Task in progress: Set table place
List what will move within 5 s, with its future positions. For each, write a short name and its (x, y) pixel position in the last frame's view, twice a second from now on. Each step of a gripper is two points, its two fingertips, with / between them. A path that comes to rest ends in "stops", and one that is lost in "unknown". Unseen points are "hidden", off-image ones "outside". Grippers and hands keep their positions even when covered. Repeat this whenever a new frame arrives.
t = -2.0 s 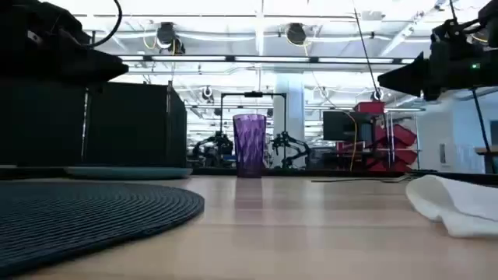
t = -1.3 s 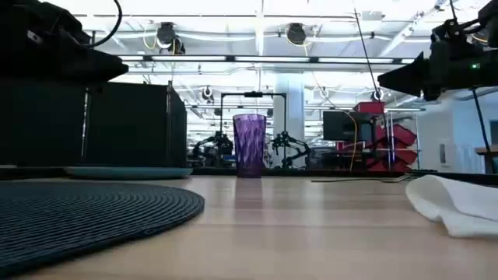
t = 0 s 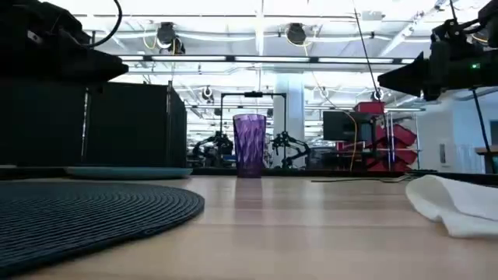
left gripper: (128, 68)/(127, 70) (128, 65)/(127, 68) (126, 53)/(130, 60) outside (154, 12)/(159, 19) (127, 71)/(132, 72) (67, 117)/(75, 115) (12, 140)/(23, 138) outside outside (4, 176)/(14, 174)
right gripper: (378, 79)/(380, 84) (378, 79)/(380, 84) (383, 65)/(384, 72) (402, 7)/(399, 24) (371, 1)/(367, 15) (270, 4)/(270, 11) (219, 33)/(222, 37) (245, 50)/(249, 53) (267, 19)/(271, 23) (273, 15)/(277, 19) (277, 14)/(281, 19)

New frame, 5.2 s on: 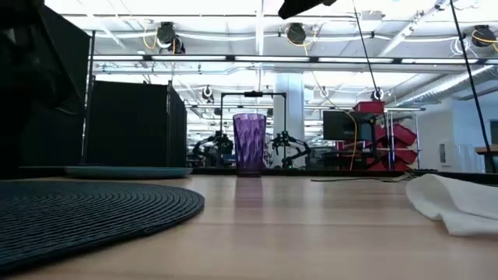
dark round woven placemat: (86, 220) (86, 220) (140, 228) (209, 230) (243, 229) (248, 231) stops
white cloth napkin: (456, 205) (456, 205) (456, 205) (458, 203) (474, 191) hidden hidden hidden hidden hidden hidden
left gripper: (4, 176)/(14, 174) (8, 183)/(15, 181) (57, 185)/(64, 184) (148, 183)/(153, 180) (223, 180)/(227, 177) (251, 171)/(256, 167) (235, 159)/(240, 155) (181, 154)/(186, 152) (149, 160)/(153, 159) (147, 170)/(151, 168) (151, 172)/(154, 169)
right gripper: (279, 14)/(283, 19) (278, 14)/(283, 19) (278, 15)/(283, 19) (295, 26)/(300, 30) (325, 28)/(330, 32) (338, 24)/(344, 28) stops

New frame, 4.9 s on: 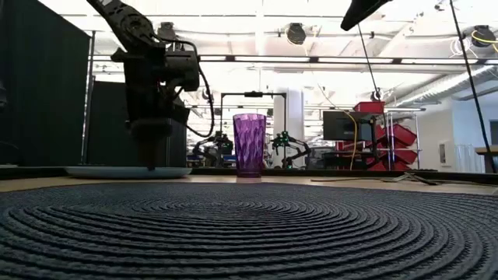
blue plate: (128, 173) (128, 173) (137, 169) (147, 147) (153, 114) (167, 114) (180, 114) (194, 137) (208, 176) (222, 215) (222, 215)
left gripper: (150, 170)/(153, 169) (148, 174)/(151, 170) (150, 170)/(153, 165) (150, 131)/(153, 125) (146, 71)/(149, 65) (123, 74)/(128, 65) (101, 78)/(108, 65) outside outside outside outside
right gripper: (341, 26)/(346, 30) (341, 27)/(346, 31) (340, 28)/(346, 32) (354, 33)/(359, 37) (377, 40)/(382, 44) (382, 46)/(387, 50) (387, 51)/(392, 55) (388, 54)/(394, 58) (387, 54)/(393, 58) (386, 54)/(391, 58) (371, 48)/(376, 52)

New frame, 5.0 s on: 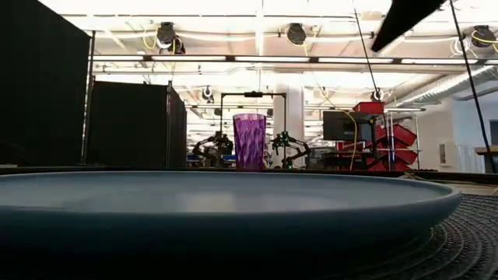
left gripper: outside outside outside outside (221, 17)/(219, 24) (243, 44)/(241, 52) (256, 52)/(254, 60) (258, 63)/(256, 71) stops
right gripper: (371, 48)/(376, 52) outside outside outside (353, 41)/(348, 54) (369, 93)/(366, 102) (391, 126)/(391, 133) (411, 132)/(412, 145) outside outside outside

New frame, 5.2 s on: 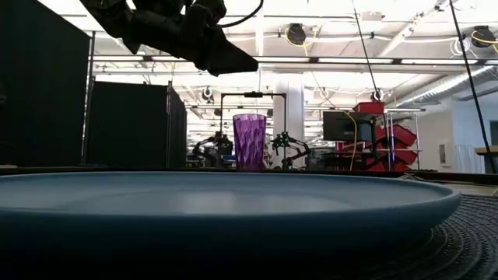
white cloth napkin: hidden hidden hidden hidden hidden (462, 163) (411, 95) (349, 107) (319, 107) (313, 108) (293, 135)
left gripper: (258, 62)/(257, 70) (264, 44)/(262, 51) (266, 33)/(265, 40) (266, 33)/(265, 40) (266, 33)/(264, 41) (265, 34)/(264, 42) (262, 35)/(261, 42) (254, 37)/(253, 44) (253, 58)/(251, 63) (234, 84)/(232, 89) (228, 93)/(226, 97)
right gripper: outside outside outside outside outside outside outside outside (288, 2)/(293, 4) (287, 11)/(293, 14) (284, 20)/(289, 26)

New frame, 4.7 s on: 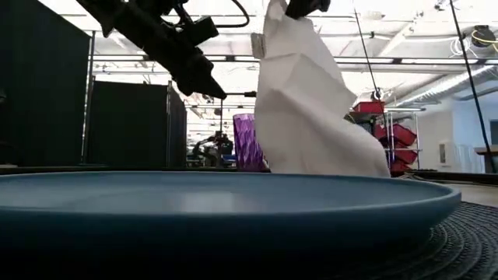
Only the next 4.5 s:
white cloth napkin: (311, 109) (280, 152) (280, 153) (280, 153) (280, 153) (280, 153) (280, 153) (280, 153) (284, 150) (279, 121)
right gripper: (286, 15)/(293, 18) (282, 24)/(287, 31) (302, 83)/(306, 86) (323, 123)/(327, 127) (322, 137)/(328, 142) (336, 138)/(341, 147) (323, 151)/(329, 156) (319, 169)/(324, 172) (313, 151)/(317, 153) (284, 53)/(288, 54)

